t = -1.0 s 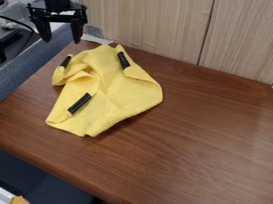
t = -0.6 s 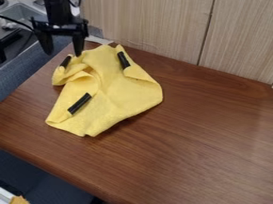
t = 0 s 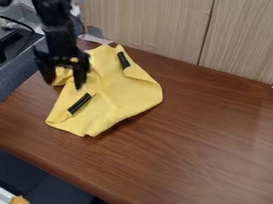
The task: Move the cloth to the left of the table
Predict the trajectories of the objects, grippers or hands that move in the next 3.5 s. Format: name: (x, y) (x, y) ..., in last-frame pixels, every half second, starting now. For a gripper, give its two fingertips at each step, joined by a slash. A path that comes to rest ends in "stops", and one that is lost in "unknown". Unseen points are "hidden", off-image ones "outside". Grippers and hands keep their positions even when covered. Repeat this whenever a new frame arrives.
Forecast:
yellow cloth: (103, 91) (103, 91) (102, 92) (101, 92) (100, 93) (89, 97) (79, 102) (78, 103)
black robot gripper: (49, 84)/(78, 89) (59, 94)/(85, 101) (64, 98)/(82, 102) (69, 101)/(79, 103) (65, 94)/(69, 95) (30, 100)/(34, 101) (8, 122)/(19, 122) (2, 129)/(29, 126)

